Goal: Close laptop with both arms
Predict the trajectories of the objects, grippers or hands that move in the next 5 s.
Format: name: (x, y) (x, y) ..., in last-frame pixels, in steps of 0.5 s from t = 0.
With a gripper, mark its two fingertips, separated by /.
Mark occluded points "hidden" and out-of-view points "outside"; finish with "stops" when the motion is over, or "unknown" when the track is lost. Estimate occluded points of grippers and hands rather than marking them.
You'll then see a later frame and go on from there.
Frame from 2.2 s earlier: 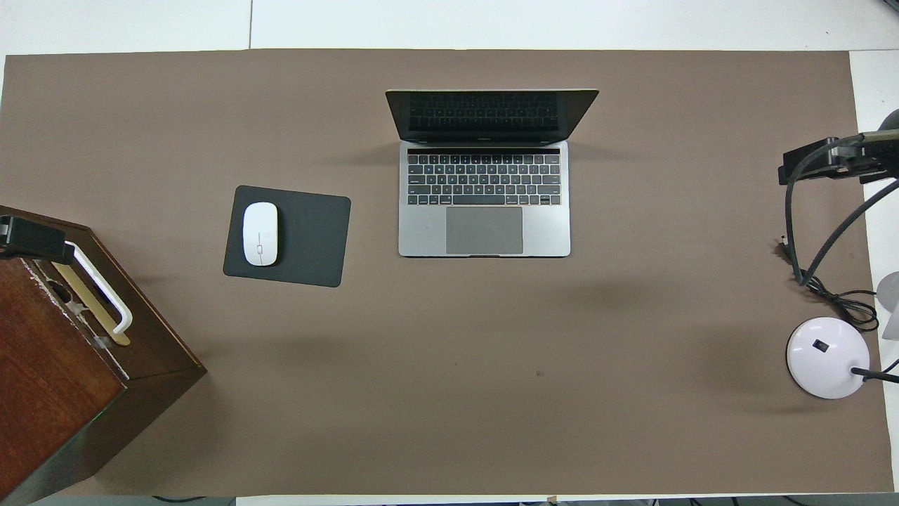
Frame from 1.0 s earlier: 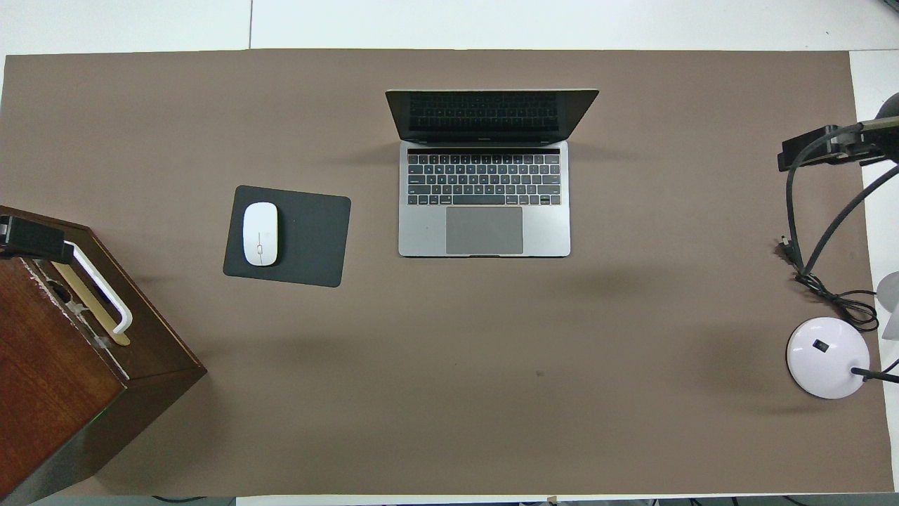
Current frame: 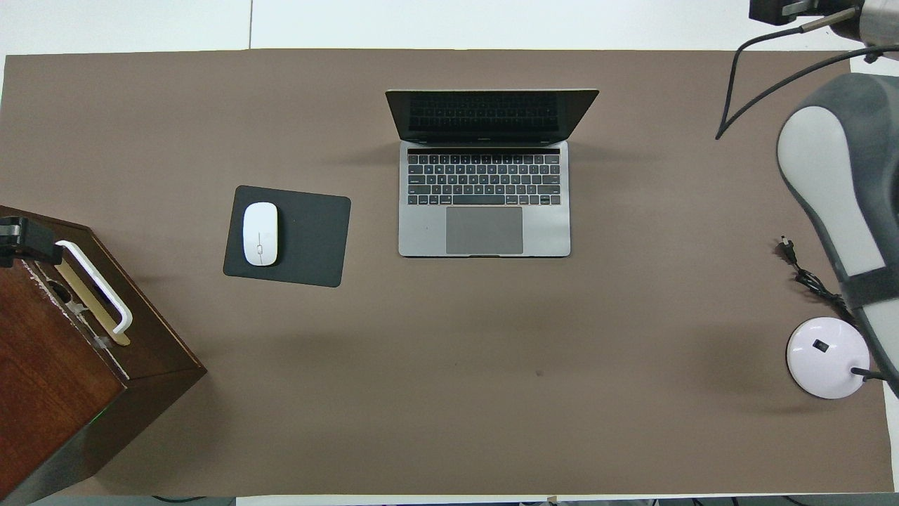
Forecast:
robot's left gripper: (53, 255)/(2, 258) (42, 220)/(41, 220) (162, 172)/(162, 172) (292, 174)/(292, 174) (358, 213)/(358, 213) (395, 225)/(394, 224) (411, 234)/(410, 234) stops
robot's right gripper: outside outside outside outside outside outside outside outside (517, 16)/(516, 16) (508, 31)/(507, 31) (498, 47)/(497, 46)

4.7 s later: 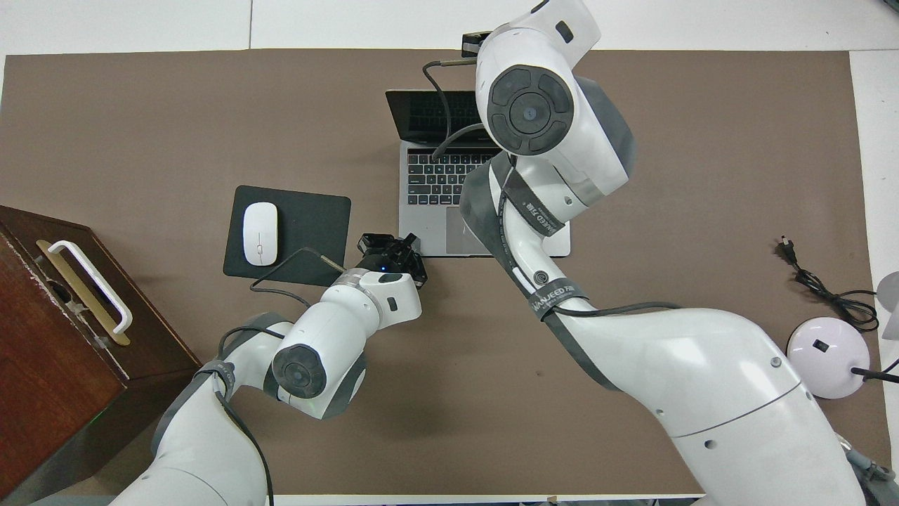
silver laptop: (487, 171) (487, 173) (487, 179) (486, 193) stops
robot's right gripper: (506, 35)/(506, 35) (498, 53)/(497, 53) (485, 89)/(485, 89) (484, 129)/(484, 129) (486, 160)/(485, 160) (483, 168)/(482, 168) (485, 189)/(485, 189) (482, 190)/(481, 190) (488, 184)/(487, 184) (599, 143)/(598, 143) (760, 105)/(759, 105)

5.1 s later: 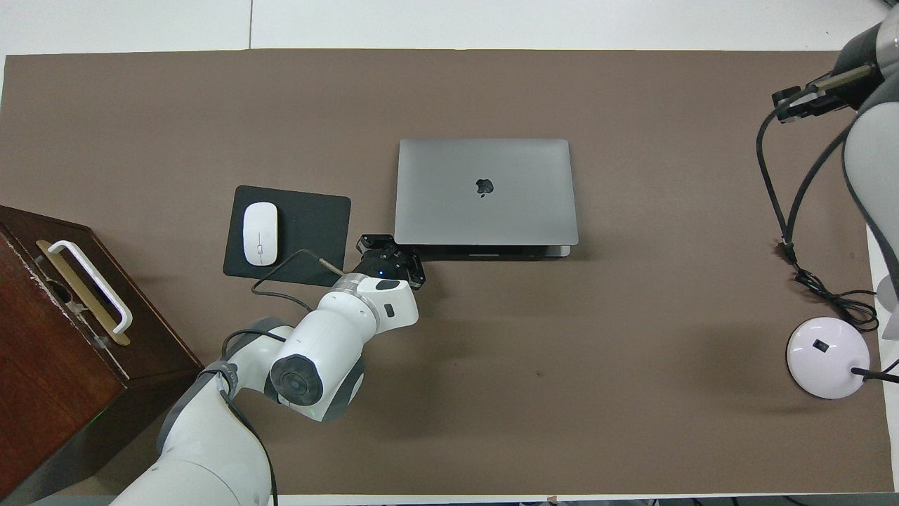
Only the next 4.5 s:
robot's left gripper: (410, 234)/(409, 234) (391, 234)/(391, 233) (356, 240)/(355, 240) (282, 220)/(282, 220) (194, 220)/(173, 215) (123, 227)/(57, 221) (90, 221)/(14, 221) (81, 228)/(2, 229) (85, 235)/(6, 236) (82, 238)/(3, 240)
robot's right gripper: (784, 108)/(783, 109) (836, 148)/(773, 152) (856, 161)/(777, 161) (856, 177)/(777, 178) (892, 185)/(807, 186) (898, 182)/(815, 182) outside/(825, 182) outside/(835, 183) outside/(830, 182) outside/(825, 182)

